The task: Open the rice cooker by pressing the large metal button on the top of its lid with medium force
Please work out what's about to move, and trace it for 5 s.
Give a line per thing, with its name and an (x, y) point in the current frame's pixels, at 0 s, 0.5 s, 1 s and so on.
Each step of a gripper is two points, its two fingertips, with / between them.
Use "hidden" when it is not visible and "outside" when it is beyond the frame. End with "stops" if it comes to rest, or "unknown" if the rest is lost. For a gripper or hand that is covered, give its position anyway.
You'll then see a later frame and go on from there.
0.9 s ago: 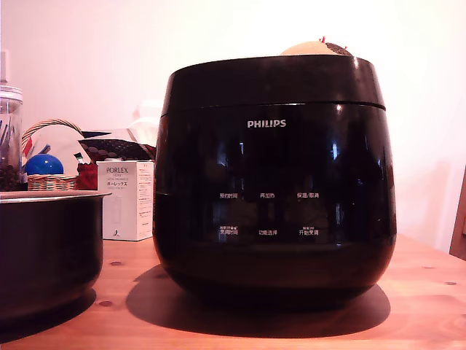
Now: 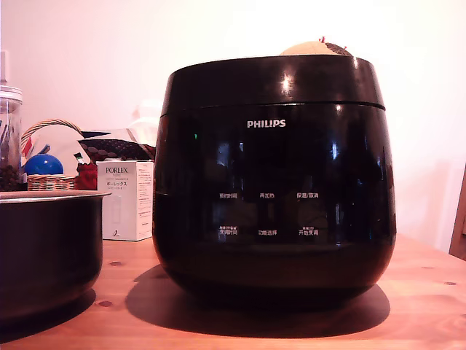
black robot gripper: outside outside outside outside (271, 42)/(267, 40) (272, 47)/(268, 45) (274, 55)/(270, 53) (277, 63)/(272, 61) (279, 60)/(275, 58) (274, 60)/(270, 58) (275, 63)/(271, 61)

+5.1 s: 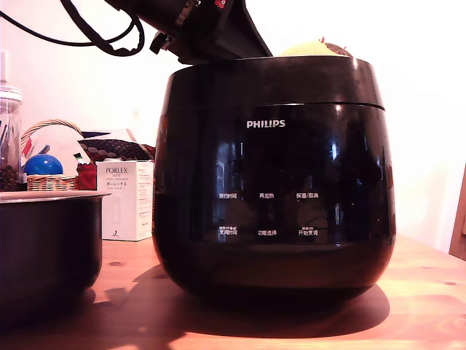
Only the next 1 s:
black rice cooker lid: (272, 82) (272, 69) (270, 49)
black robot gripper: (276, 63)/(272, 61) (278, 50)/(273, 48) outside

